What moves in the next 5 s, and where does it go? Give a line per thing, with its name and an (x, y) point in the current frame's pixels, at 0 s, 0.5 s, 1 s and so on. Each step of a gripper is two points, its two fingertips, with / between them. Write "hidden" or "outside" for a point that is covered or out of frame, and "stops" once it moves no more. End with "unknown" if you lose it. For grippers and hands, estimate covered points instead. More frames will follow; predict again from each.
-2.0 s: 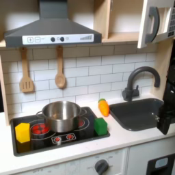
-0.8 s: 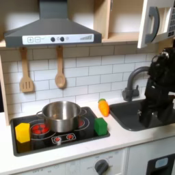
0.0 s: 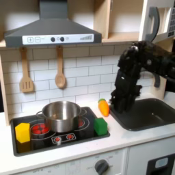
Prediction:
gripper: (118, 111)/(123, 109) (103, 100)/(103, 100) (90, 85)/(90, 85) (82, 70)/(82, 70) (75, 58)/(75, 58) (72, 53)/(72, 53) (66, 47)/(66, 47) (62, 43)/(62, 43) (63, 40)/(63, 40) (60, 36)/(60, 36) (63, 40)/(63, 40)

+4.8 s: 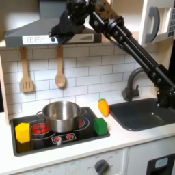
gripper: (59, 39)/(59, 39) (63, 41)/(63, 41) (63, 42)/(63, 42) (70, 48)/(70, 48) (80, 57)/(80, 57) (89, 70)/(90, 70) (93, 81)/(103, 78) (107, 87)/(122, 83) (128, 90)/(144, 86) (148, 90)/(164, 87) (157, 86)/(173, 84)

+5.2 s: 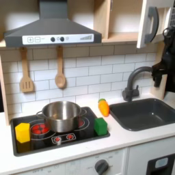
white microwave door: (157, 21) (157, 21) (157, 21) (157, 21) (157, 21) (154, 20) (151, 20) (148, 19) (145, 19) (143, 18) (142, 18)
gripper: (158, 83)/(174, 81) (156, 77)/(171, 75) (153, 72)/(168, 70) (152, 71)/(167, 70) (150, 69)/(165, 67) (145, 68)/(159, 66) (139, 66)/(153, 64) (133, 62)/(147, 60) (128, 61)/(141, 58) (113, 59)/(126, 55) (113, 60)/(126, 56)

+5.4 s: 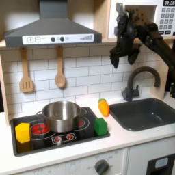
gripper: (115, 65)/(128, 62) (115, 74)/(129, 71) (112, 87)/(125, 83) (104, 95)/(117, 92) (99, 108)/(112, 105) (96, 120)/(109, 117) (94, 130)/(107, 127) (93, 134)/(106, 132) (91, 134)/(105, 131) (92, 131)/(103, 129) (96, 130)/(103, 128)

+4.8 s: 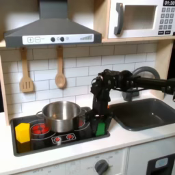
green block: (99, 127) (98, 120) (89, 110) (80, 99) (72, 98) (63, 109) (56, 118) stops
gripper: (95, 130)/(102, 129) (95, 122)/(102, 121) (89, 106)/(96, 104) (76, 100)/(82, 98) (66, 100)/(73, 98) (60, 102)/(70, 99) (57, 104)/(70, 100) (55, 109)/(68, 105) (54, 113)/(67, 109) (54, 114)/(68, 111) (55, 115)/(68, 112)

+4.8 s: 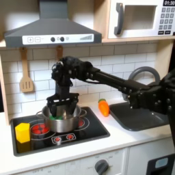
green block: (56, 118) (56, 118) (59, 118) (63, 118) (68, 118) (72, 119) (75, 119) (79, 119) stops
steel pot: (62, 116) (62, 116) (65, 116) (70, 117) (74, 117) (78, 117) (81, 117) (84, 118) stops
gripper: (54, 114)/(68, 111) (59, 116)/(73, 113) (65, 116)/(78, 113) (68, 116)/(82, 113) (73, 115)/(87, 113) (77, 115)/(91, 113) (82, 115)/(96, 112) (84, 114)/(98, 112) (80, 108)/(94, 105) (71, 108)/(85, 105) (63, 112)/(76, 109)

